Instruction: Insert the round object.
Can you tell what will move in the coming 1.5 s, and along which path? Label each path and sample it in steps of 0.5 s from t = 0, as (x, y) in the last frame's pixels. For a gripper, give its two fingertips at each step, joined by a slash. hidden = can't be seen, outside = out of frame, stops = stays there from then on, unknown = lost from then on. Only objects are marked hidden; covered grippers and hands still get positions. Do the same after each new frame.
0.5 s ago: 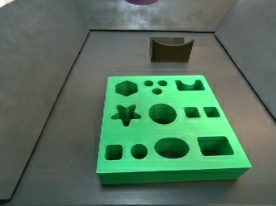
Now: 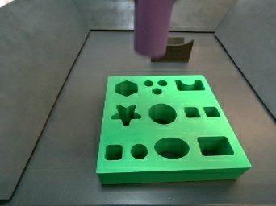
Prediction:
purple cylinder: (153, 18) (149, 60) (158, 82) (167, 89)
robot gripper: outside (130, 54)/(169, 58) (141, 77)/(178, 78) (151, 86)/(186, 87)

